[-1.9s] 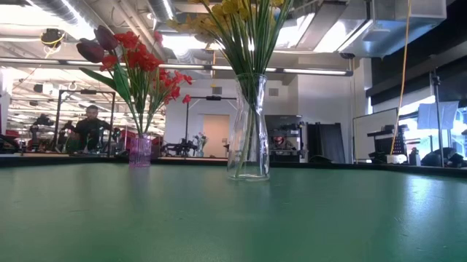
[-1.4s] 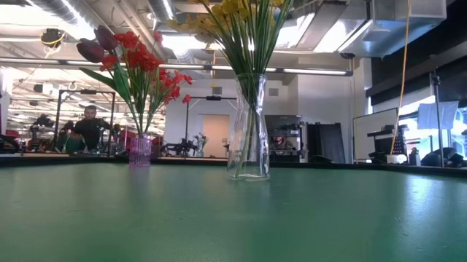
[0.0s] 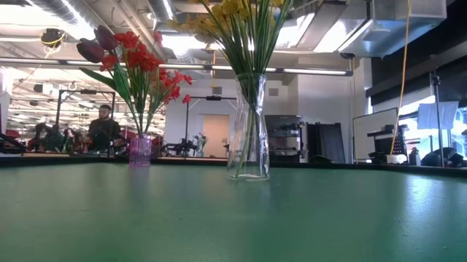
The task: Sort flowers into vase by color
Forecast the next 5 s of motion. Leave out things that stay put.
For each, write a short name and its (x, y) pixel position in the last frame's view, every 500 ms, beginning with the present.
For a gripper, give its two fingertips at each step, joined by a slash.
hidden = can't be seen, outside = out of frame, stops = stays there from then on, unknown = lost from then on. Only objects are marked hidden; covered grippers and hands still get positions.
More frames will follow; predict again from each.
pale tulip stem with broad green leaves: hidden (313, 4) (302, 9) (283, 11) (272, 13) (274, 28) (284, 41) (292, 48) stops
clear glass vase: (249, 129) (249, 129) (249, 129) (249, 129) (249, 129) (255, 129) (266, 129) (274, 130) stops
yellow flower bunch: (242, 47) (242, 47) (242, 47) (242, 47) (242, 47) (247, 47) (256, 47) (263, 47) stops
robot's right gripper: outside outside outside outside outside outside (283, 5)/(280, 11) outside outside outside outside

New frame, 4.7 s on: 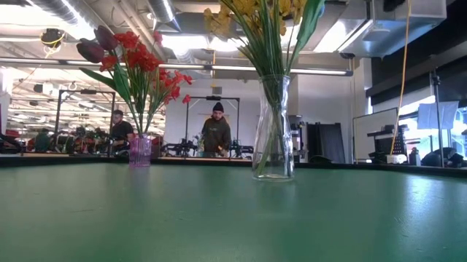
robot's left gripper: outside outside (128, 11)/(128, 11) (95, 4)/(95, 4) (100, 54)/(100, 54) (101, 56)/(101, 56) (106, 61)/(106, 61) stops
robot's right gripper: outside outside (377, 10)/(377, 10) (383, 16)/(383, 16) (373, 49)/(373, 49) (372, 62)/(372, 62) (370, 64)/(369, 64) stops

